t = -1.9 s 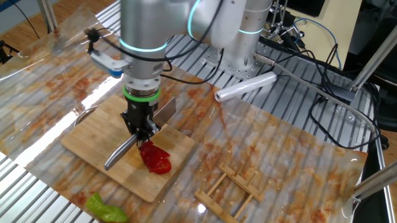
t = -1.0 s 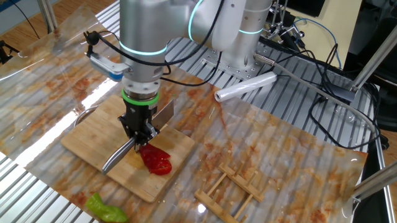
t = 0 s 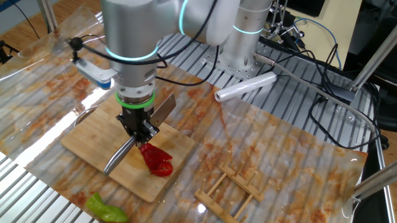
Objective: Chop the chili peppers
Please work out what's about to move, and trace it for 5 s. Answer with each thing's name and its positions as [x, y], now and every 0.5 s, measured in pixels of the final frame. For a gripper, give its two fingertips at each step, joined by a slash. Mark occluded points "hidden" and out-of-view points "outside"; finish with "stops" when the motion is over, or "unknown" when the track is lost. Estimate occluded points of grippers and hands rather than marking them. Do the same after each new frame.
steel cleaver: [145, 131] [144, 130] [151, 132] [170, 133] [186, 137] [189, 139] [190, 141] [189, 142] [189, 143] [190, 145] [198, 152]
gripper: [139, 147]/[138, 146] [139, 146]/[139, 146] [151, 146]/[150, 145] [170, 151]/[169, 150] [181, 152]/[181, 152] [182, 156]/[182, 156] [182, 158]/[182, 158] [182, 157]/[182, 157] [182, 158]/[182, 158] [183, 159]/[183, 159] [195, 167]/[194, 167]

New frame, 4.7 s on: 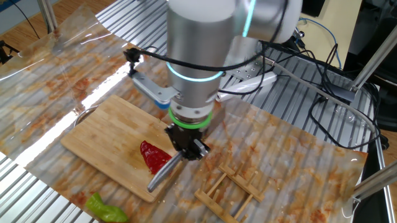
steel cleaver: [190, 146] [203, 154] [213, 157] [221, 163] [222, 168] [222, 170] [223, 169] [222, 170] [221, 172] [223, 168] [222, 173]
gripper: [185, 160]/[184, 160] [196, 169]/[195, 169] [207, 169]/[207, 169] [214, 177]/[213, 177] [215, 185]/[215, 184] [215, 188]/[215, 187] [217, 186]/[216, 185] [213, 189]/[213, 189] [214, 189]/[214, 189] [217, 185]/[217, 185] [217, 190]/[217, 190]

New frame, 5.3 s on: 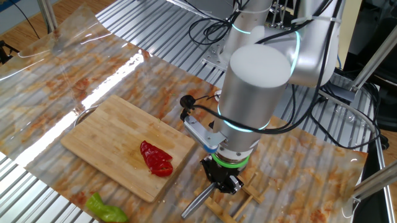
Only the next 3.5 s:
gripper: [217, 191]/[217, 190] [214, 191]/[214, 190] [216, 193]/[212, 188] [220, 189]/[210, 179] [221, 184]/[212, 174] [219, 173]/[209, 163] [208, 161]/[199, 154] [190, 153]/[184, 149]

